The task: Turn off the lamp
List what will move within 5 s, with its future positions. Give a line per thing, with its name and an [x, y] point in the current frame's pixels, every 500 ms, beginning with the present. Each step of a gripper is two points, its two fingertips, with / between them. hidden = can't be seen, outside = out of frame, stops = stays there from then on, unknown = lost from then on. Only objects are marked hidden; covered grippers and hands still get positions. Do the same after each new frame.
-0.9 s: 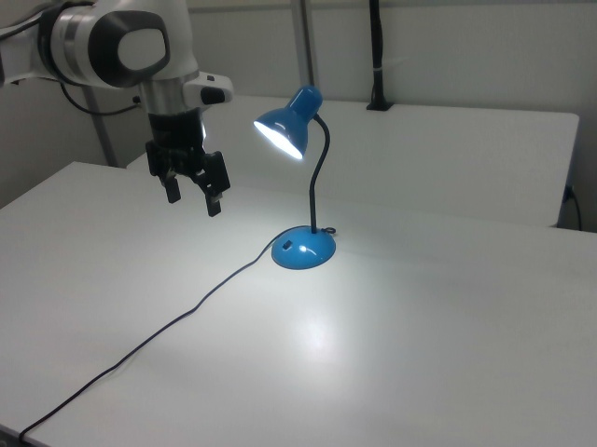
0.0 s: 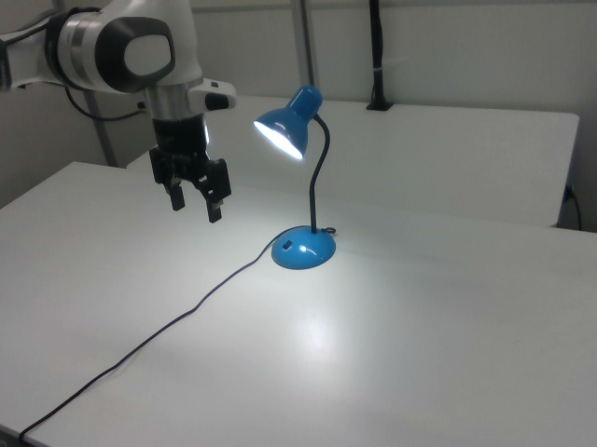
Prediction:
gripper: [215, 219]/[182, 209] [220, 216]/[215, 214] [237, 212]/[237, 212] [234, 226]/[234, 226] [265, 233]/[265, 232] [274, 245]/[274, 244] [272, 244]/[272, 244] [279, 245]/[279, 245] [283, 239]/[283, 239] stops

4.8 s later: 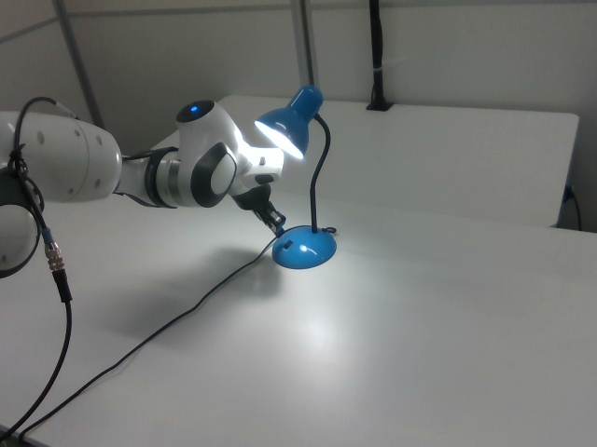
gripper: [282, 234]/[282, 234] [280, 245]/[280, 245] [280, 249]/[280, 249] [282, 248]/[282, 248] [283, 247]/[283, 247] [285, 241]/[284, 241] [285, 244]/[285, 244] [284, 246]/[284, 246] [280, 251]/[280, 251] [245, 228]/[232, 222] [207, 211]/[171, 200]

